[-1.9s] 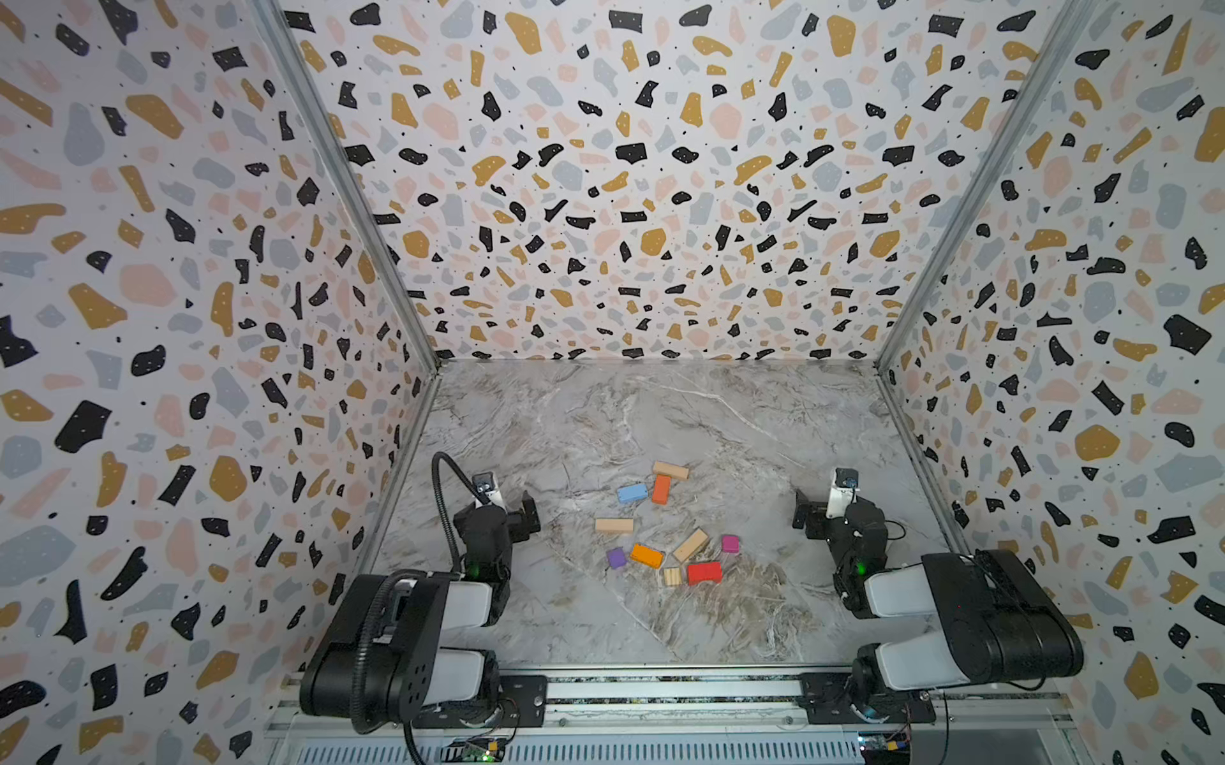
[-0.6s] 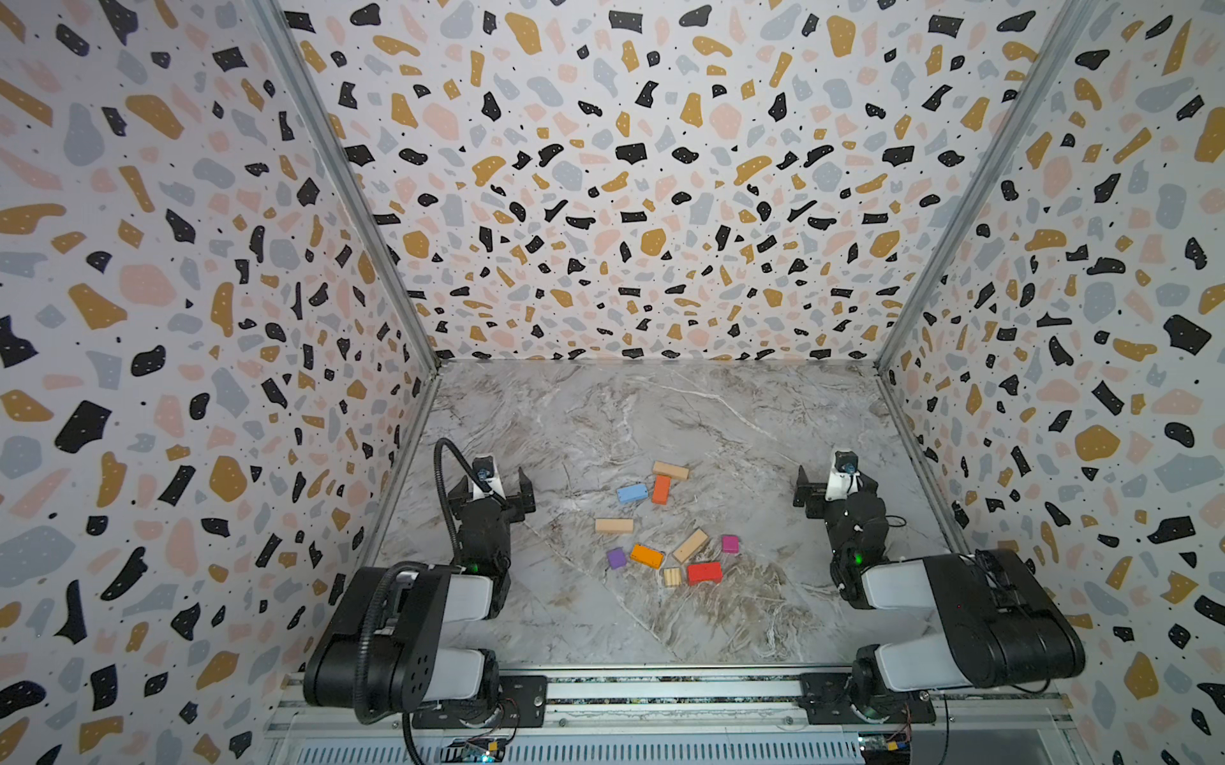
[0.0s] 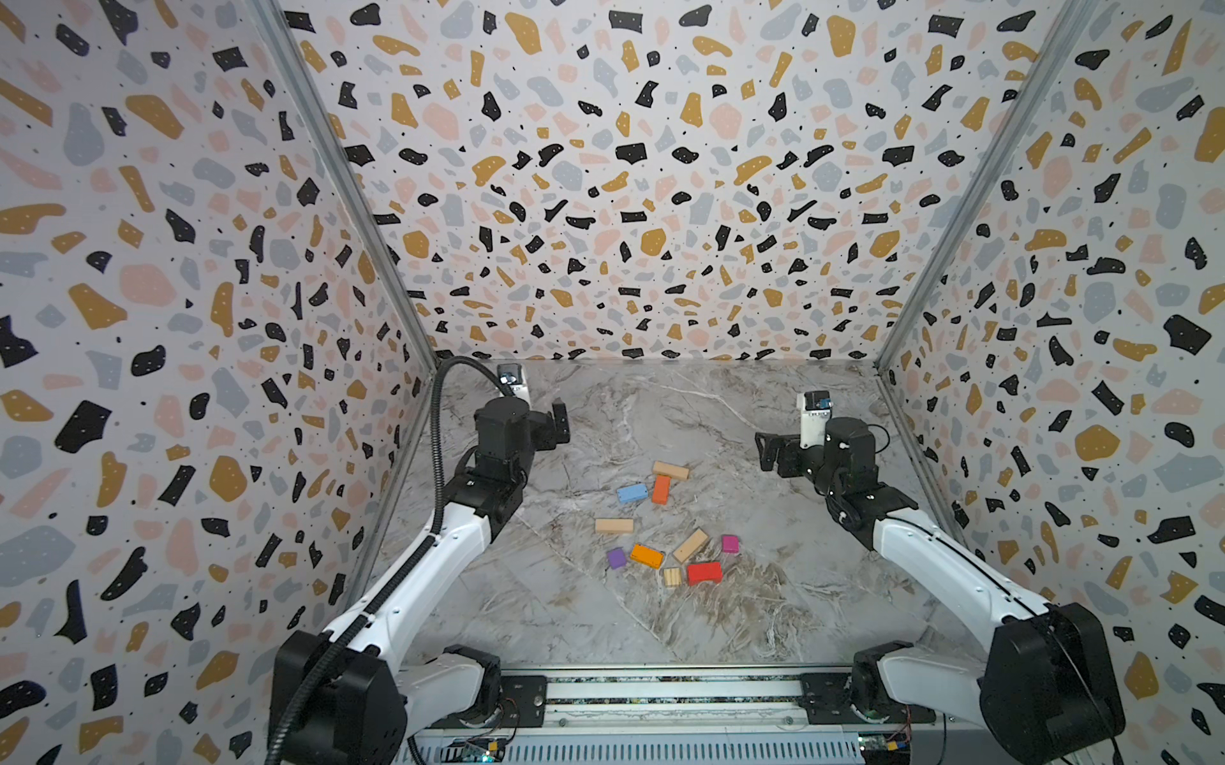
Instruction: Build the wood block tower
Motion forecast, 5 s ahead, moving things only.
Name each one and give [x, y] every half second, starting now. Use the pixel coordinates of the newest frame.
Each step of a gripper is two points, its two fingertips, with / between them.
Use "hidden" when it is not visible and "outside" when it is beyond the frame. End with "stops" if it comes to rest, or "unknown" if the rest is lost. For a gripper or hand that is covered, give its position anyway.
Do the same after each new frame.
plain wooden plank: [691, 545] [691, 545] [691, 545] [691, 545] [691, 545] [691, 545] [691, 545] [692, 542] [702, 524] [718, 498] [723, 493]
left gripper: [561, 407]/[513, 411] [584, 480]/[542, 478] [591, 490]/[549, 486] [595, 491]/[553, 487] [594, 490]/[552, 486] [592, 485]/[550, 483] [591, 485]/[549, 483] [593, 486]/[550, 484] [594, 488]/[552, 485] stops
right gripper: [758, 438]/[804, 442] [718, 493]/[758, 492] [681, 513]/[718, 516] [680, 532]/[711, 537] [678, 539]/[706, 547] [679, 539]/[701, 549] [681, 539]/[699, 549] [681, 536]/[700, 545] [691, 519]/[710, 525] [708, 494]/[727, 497] [713, 492]/[733, 492]

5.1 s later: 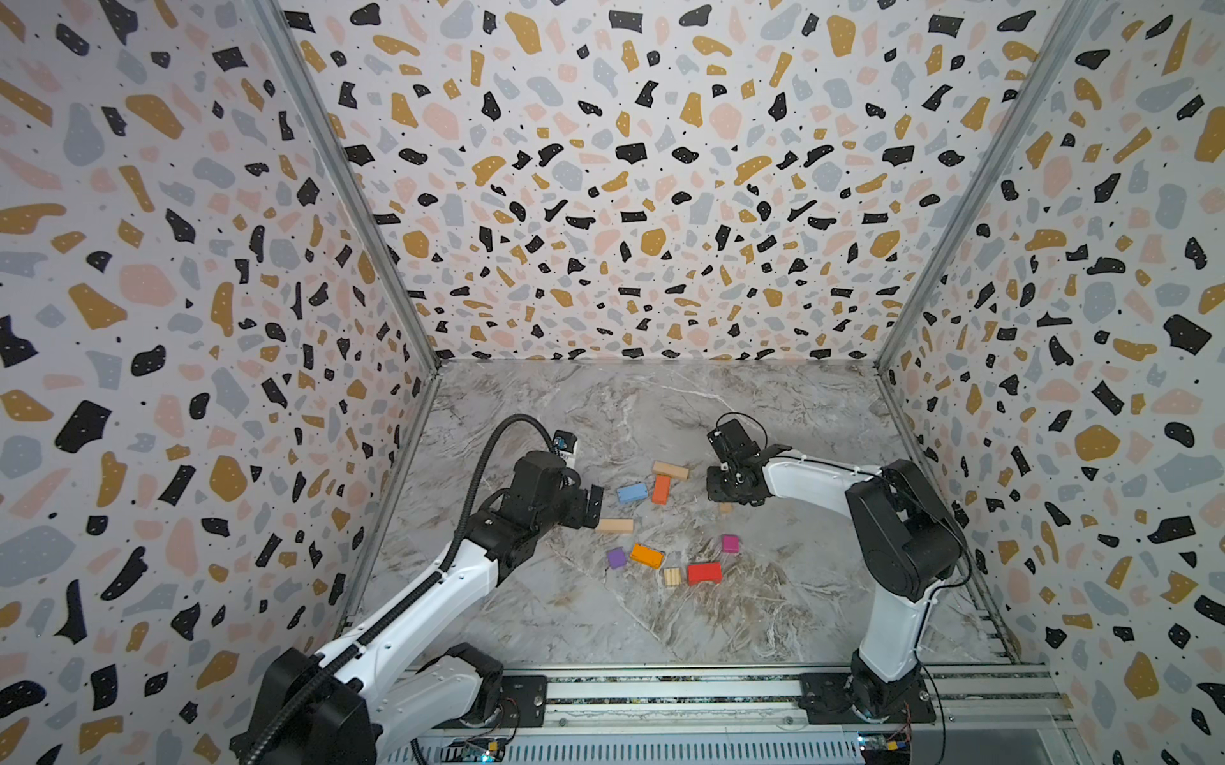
left gripper: [599, 495]/[557, 490] [607, 501]/[567, 493] [608, 523]/[582, 507] [619, 534]/[602, 514] [620, 534]/[608, 514] [619, 533]/[610, 516] [618, 532]/[611, 517] [618, 533]/[612, 518] [618, 532]/[612, 518] [620, 531]/[613, 517] [631, 523]/[623, 510]
right gripper: [714, 493]/[733, 493] [712, 492]/[737, 493] [712, 473]/[744, 475] [720, 472]/[756, 474] [730, 471]/[766, 473] [734, 473]/[771, 475] [737, 475]/[773, 477] [737, 476]/[773, 478] [741, 479]/[776, 481] [743, 483]/[778, 485] [745, 489]/[779, 490]

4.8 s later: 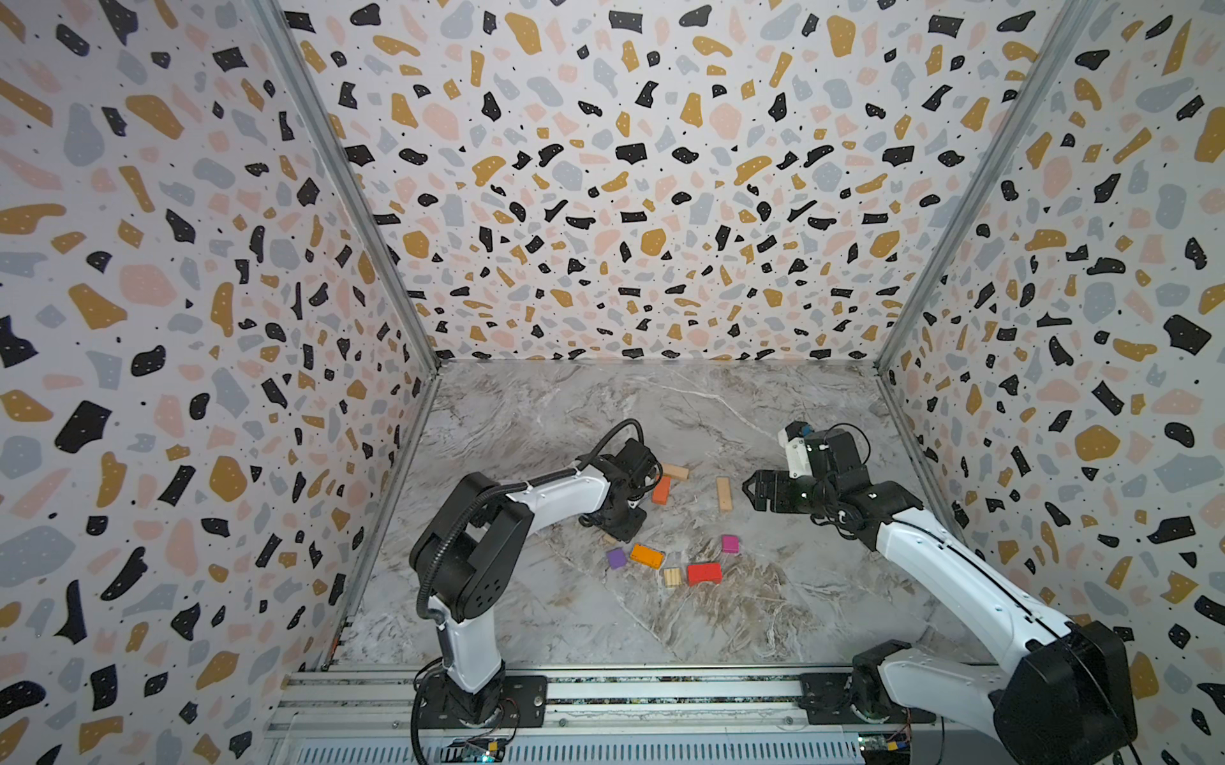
left gripper: [622, 530]/[614, 516] [649, 509]/[639, 497] [682, 497]/[669, 489] [708, 496]/[693, 490] [709, 497]/[695, 491] [712, 494]/[697, 490] [710, 497]/[697, 491] [710, 497]/[697, 492] [712, 497]/[695, 492] [699, 488]/[676, 484] [691, 487]/[661, 484]

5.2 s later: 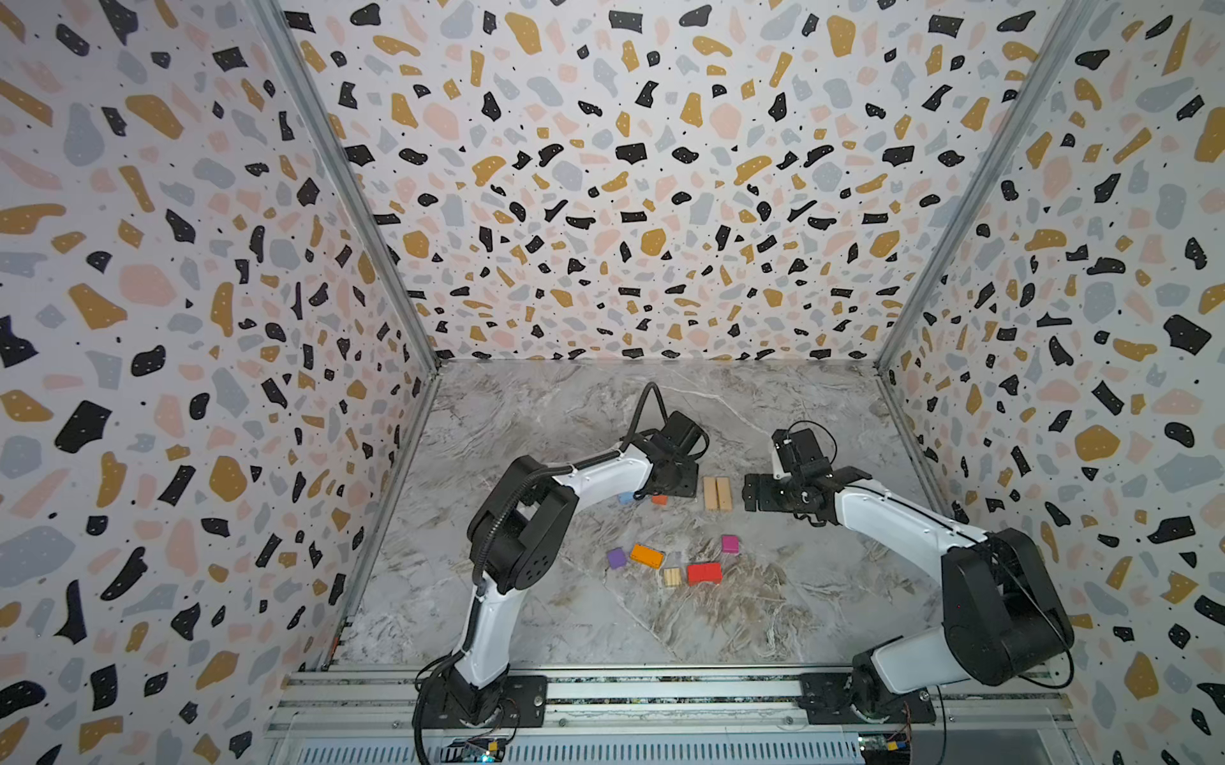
light blue block: [632, 492] [632, 492] [632, 492] [632, 492] [632, 492] [632, 492] [632, 492] [625, 492] [607, 493] hidden hidden
left gripper: [691, 492]/[658, 488] [695, 496]/[664, 490] [699, 498]/[668, 493] [698, 488]/[666, 484] [695, 496]/[660, 490] [690, 496]/[652, 490] [691, 497]/[652, 491] [671, 489]/[634, 485] [660, 484]/[624, 482] [679, 495]/[643, 491] [689, 498]/[655, 494]

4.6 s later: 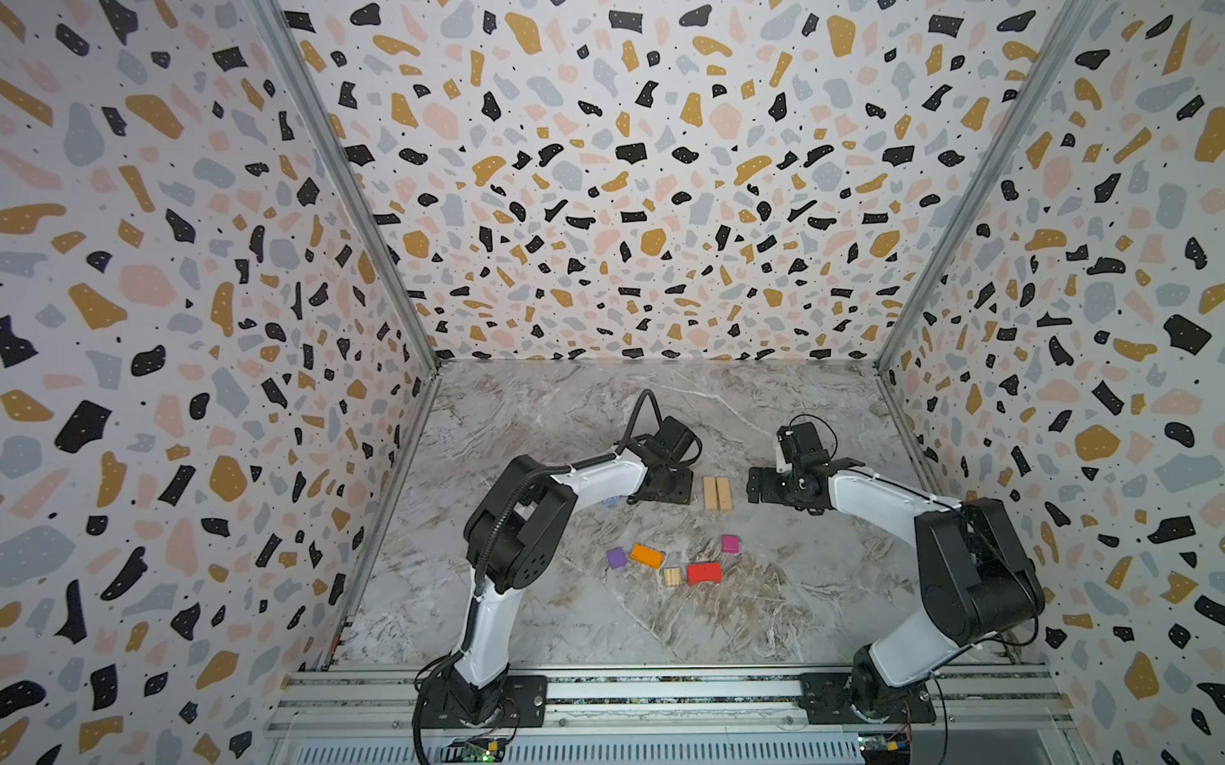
left gripper: [683, 497]/[647, 493] [690, 498]/[657, 494] [697, 499]/[666, 495] [701, 500]/[671, 495] [704, 501]/[674, 495] [704, 502]/[674, 496] [704, 502]/[674, 497] [697, 496]/[666, 491] [656, 481]/[634, 469] [621, 495]/[617, 469] [613, 501]/[611, 475]
right gripper: [748, 478]/[750, 497] [743, 481]/[745, 500] [738, 483]/[740, 502] [735, 483]/[737, 502] [733, 482]/[735, 501] [732, 481]/[734, 501] [732, 481]/[734, 501] [732, 476]/[735, 497] [722, 456]/[732, 475] [689, 454]/[704, 472] [666, 468]/[682, 487]

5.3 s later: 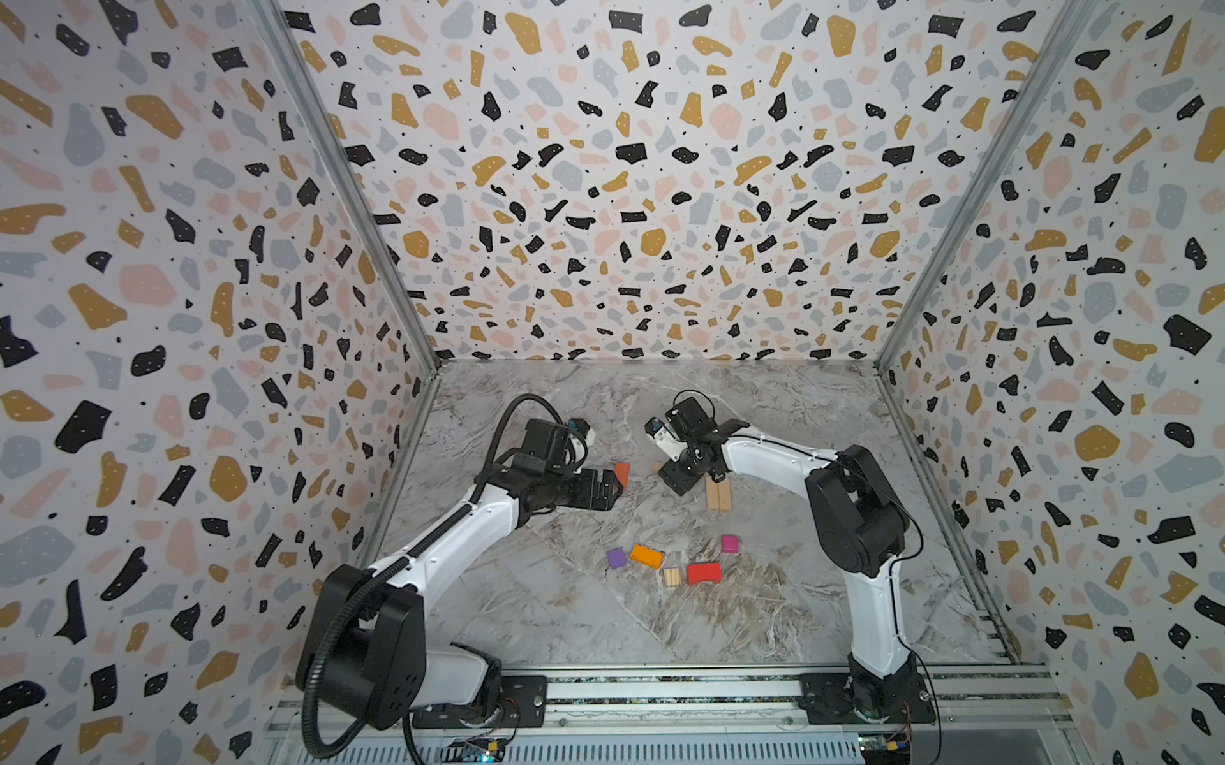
plain wooden plank: [670, 470] hidden hidden hidden hidden hidden hidden [693, 497] stops
left gripper: [614, 503]/[611, 478] [613, 501]/[609, 478] [612, 501]/[609, 478] [612, 501]/[609, 478] [612, 502]/[609, 478] [612, 503]/[609, 478] [612, 503]/[609, 478] [614, 503]/[610, 479] [625, 506]/[622, 482] [645, 503]/[644, 480] [668, 504]/[669, 482]
right gripper: [664, 467]/[680, 486] [667, 464]/[677, 481] [668, 463]/[676, 479] [665, 480]/[680, 487] [673, 487]/[690, 490] [682, 490]/[699, 490] [683, 496]/[701, 496] [682, 495]/[703, 495] [683, 478]/[711, 478] [710, 470]/[739, 471] [737, 475]/[766, 476]

